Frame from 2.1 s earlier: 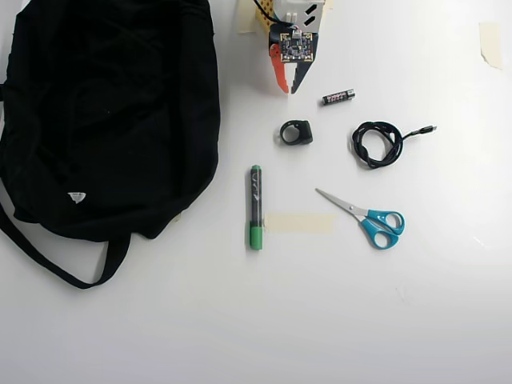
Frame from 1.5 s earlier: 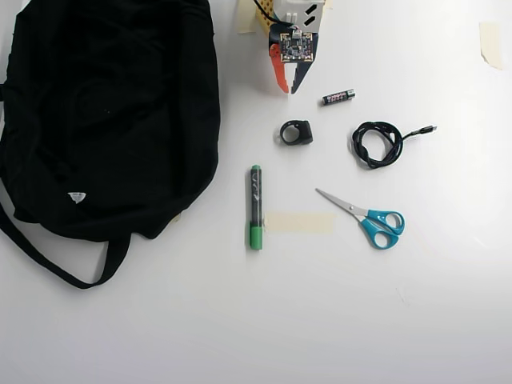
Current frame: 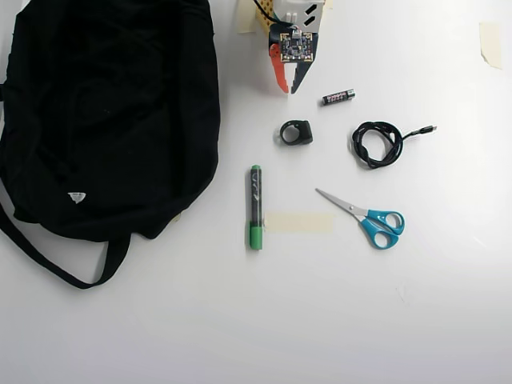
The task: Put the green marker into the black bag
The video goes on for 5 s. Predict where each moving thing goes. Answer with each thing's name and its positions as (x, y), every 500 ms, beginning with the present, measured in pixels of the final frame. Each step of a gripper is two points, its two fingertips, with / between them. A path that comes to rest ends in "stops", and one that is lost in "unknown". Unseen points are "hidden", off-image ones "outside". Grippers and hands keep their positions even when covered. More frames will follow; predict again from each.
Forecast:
gripper: (291, 93)/(291, 93) (291, 93)/(291, 93) (291, 93)/(291, 93) (291, 93)/(291, 93) (291, 92)/(291, 92) (293, 94)/(293, 94) (294, 110)/(294, 110) (296, 148)/(296, 148) (307, 195)/(307, 195) (330, 227)/(330, 227) (328, 226)/(328, 226)

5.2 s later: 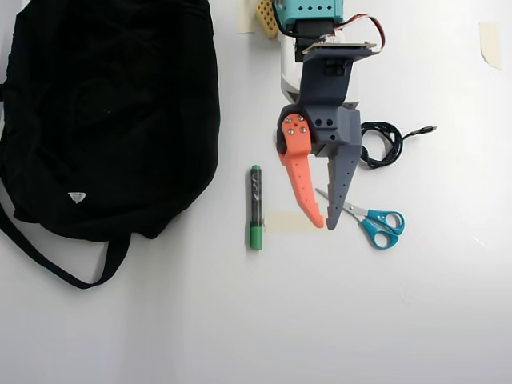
gripper: (322, 226)/(322, 226) (303, 228)/(303, 228) (294, 189)/(294, 189) (293, 159)/(293, 159) (293, 158)/(293, 158) (288, 158)/(287, 159) (274, 163)/(255, 173) (270, 177)/(250, 187) (270, 178)/(247, 192) (268, 189)/(246, 204) (268, 190)/(246, 205)

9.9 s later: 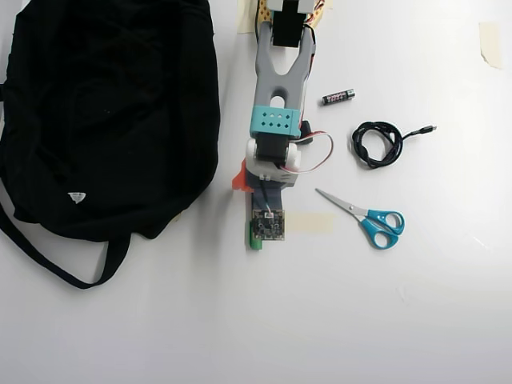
green marker: (256, 207) (258, 207) (258, 207) (259, 207) (259, 208) (260, 208) (270, 214) (287, 211) (293, 208) (295, 196) (295, 175)
gripper: (273, 195)/(253, 210) (273, 196)/(265, 202) (272, 196)/(265, 202) (270, 195)/(266, 199) (270, 195)/(266, 199) (270, 197)/(266, 200) (276, 206)/(272, 209) (293, 207)/(288, 210) (294, 199)/(290, 203) (300, 190)/(296, 193) (300, 170)/(296, 174)

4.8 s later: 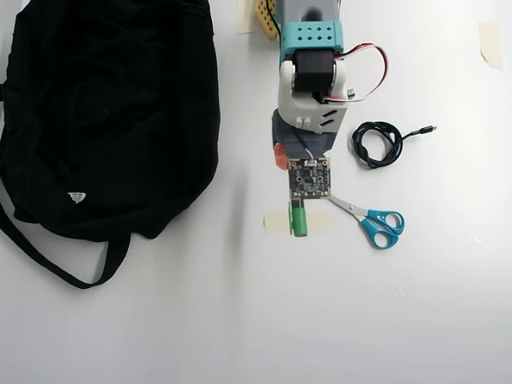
green marker: (295, 182) (295, 163) (272, 146) (204, 123) (149, 97) (135, 87) (122, 77) (116, 73) stops
gripper: (300, 177)/(296, 180) (301, 156)/(296, 159) (290, 145)/(285, 148) (219, 128)/(213, 129) (127, 70)/(121, 67) (114, 55)/(107, 50) (119, 66)/(102, 55) (216, 107)/(216, 107) (281, 96)/(281, 96) (294, 98)/(294, 98) (295, 106)/(295, 106)

